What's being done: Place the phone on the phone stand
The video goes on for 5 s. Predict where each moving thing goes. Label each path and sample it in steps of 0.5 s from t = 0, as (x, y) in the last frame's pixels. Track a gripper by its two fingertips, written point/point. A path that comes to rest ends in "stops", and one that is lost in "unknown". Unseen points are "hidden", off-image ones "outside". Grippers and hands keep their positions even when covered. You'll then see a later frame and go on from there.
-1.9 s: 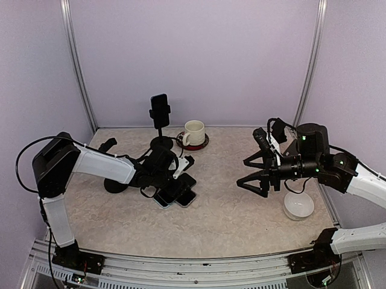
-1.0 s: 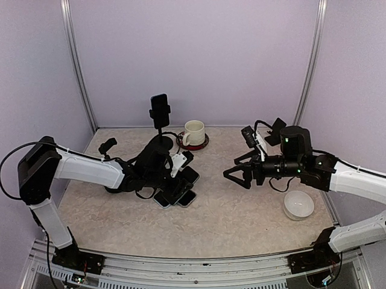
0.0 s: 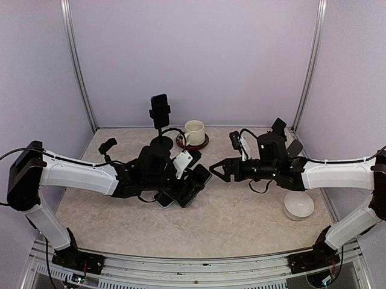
black smartphone: (194, 185) (196, 186) (196, 186) (197, 188) (203, 197) (204, 200) stops
left gripper: (202, 189)/(188, 179) (205, 188)/(190, 179) (205, 188)/(190, 179) (206, 186)/(191, 176) (206, 182)/(193, 171) (208, 196)/(194, 184) (211, 206)/(196, 193) (213, 208)/(197, 194) stops
right gripper: (209, 169)/(213, 166) (202, 169)/(204, 164) (198, 169)/(201, 163) (196, 168)/(199, 163) (196, 168)/(199, 164) (213, 160)/(216, 157) (229, 155)/(232, 153) (235, 156)/(238, 153) (236, 157)/(239, 154) (235, 159)/(238, 157) (231, 167)/(234, 165)

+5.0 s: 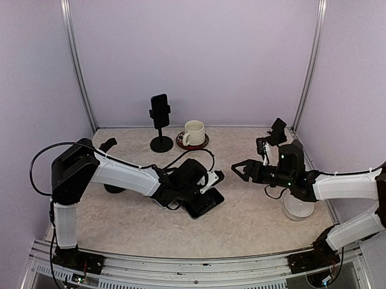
black smartphone: (204, 203) (204, 203) (204, 203) (204, 203) (203, 203) (207, 196) (211, 189) (211, 189) (210, 190) (207, 192) (206, 195)
left gripper: (212, 205)/(200, 193) (214, 204)/(200, 191) (214, 208)/(199, 193) (215, 209)/(199, 195) (213, 209)/(199, 195) (215, 201)/(201, 189) (219, 194)/(205, 183) (220, 194)/(206, 183) (218, 195)/(204, 184) (216, 196)/(202, 185) (219, 195)/(205, 184)
right gripper: (231, 167)/(234, 165) (230, 167)/(233, 165) (230, 167)/(233, 165) (230, 167)/(233, 164) (230, 167)/(233, 164) (229, 167)/(232, 165) (223, 174)/(224, 170) (214, 173)/(216, 168) (213, 172)/(215, 168) (210, 173)/(213, 168) (208, 175)/(212, 170)

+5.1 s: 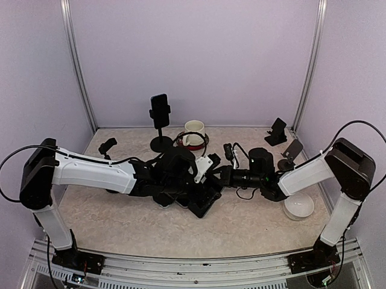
black smartphone: (206, 195) (218, 192) (227, 196) (229, 190) (230, 186) (232, 182) (230, 181) (227, 180) (226, 178) (227, 176) (227, 174)
left gripper: (220, 195)/(206, 184) (220, 194)/(210, 176) (221, 198)/(217, 184) (223, 199)/(218, 187) (222, 197)/(217, 185) (221, 195)/(215, 184) (219, 195)/(212, 186) (218, 193)/(211, 185) (219, 192)/(210, 183) stops
right gripper: (208, 175)/(212, 170) (214, 169)/(214, 165) (221, 175)/(221, 170) (224, 171)/(224, 165) (230, 166)/(229, 160) (236, 161)/(235, 156) (236, 163)/(235, 153) (231, 166)/(229, 156) (227, 165)/(225, 157) (230, 161)/(227, 151) (229, 160)/(227, 151)

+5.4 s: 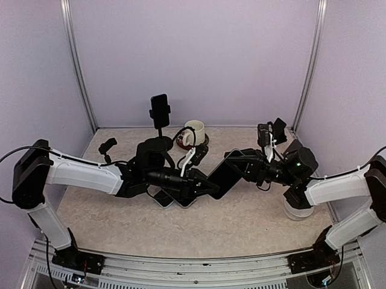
left gripper: (220, 189)/(211, 181) (220, 189)/(211, 181) (220, 191)/(211, 179) (214, 187)/(209, 168) (188, 148)/(173, 135) (157, 134)/(149, 128) (131, 135)/(128, 132) (109, 141)/(106, 136) (107, 148)/(103, 142) stops

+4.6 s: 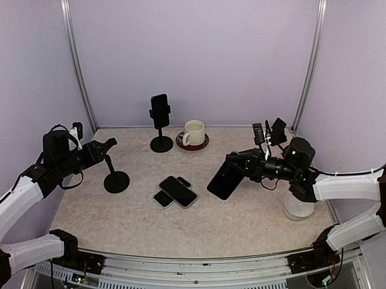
black smartphone: (227, 176) (227, 177) (227, 178) (227, 177) (227, 176) (230, 176) (234, 176) (236, 179) (237, 183) (238, 187) (230, 189)
black round-base phone stand: (114, 169) (114, 169) (114, 169) (115, 169) (119, 169) (139, 166) (158, 164) (178, 169) (199, 181) (220, 192) (222, 197)
left gripper: (109, 149)/(104, 143) (108, 148)/(104, 143) (108, 146)/(106, 144) (109, 146)/(106, 144) (113, 146)/(111, 144) (130, 143)/(128, 141) (147, 139)/(145, 137) (167, 145)/(166, 142) (189, 156)/(189, 152) (212, 167)/(212, 163) (213, 171)/(213, 166)
right gripper: (226, 159)/(227, 155) (226, 160)/(227, 156) (225, 160)/(226, 157) (225, 160)/(226, 156) (225, 159)/(226, 155) (228, 159)/(228, 155) (230, 159)/(231, 155) (232, 163)/(232, 158) (232, 168)/(233, 162) (232, 173)/(233, 166) (223, 175)/(224, 168)

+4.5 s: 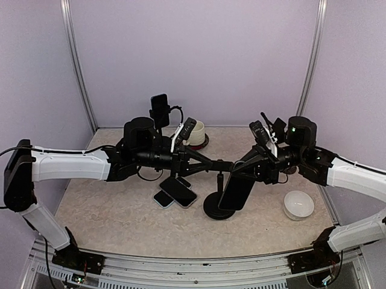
black smartphone: (238, 187) (230, 189) (222, 191) (218, 192) (223, 189) (223, 186) (225, 184) (227, 182) stops
black round-base phone stand: (220, 193) (222, 197) (224, 201) (226, 203) (223, 201) (221, 199) stops
left gripper: (212, 167)/(213, 163) (213, 171)/(213, 166) (214, 176)/(214, 170) (215, 178)/(215, 172) (218, 179)/(218, 173) stops
right gripper: (232, 173)/(233, 166) (223, 176)/(224, 168) (214, 178)/(215, 170) (210, 179)/(211, 171) (215, 177)/(215, 169) (216, 175)/(216, 167) (217, 173)/(217, 166) (218, 170)/(218, 164) stops

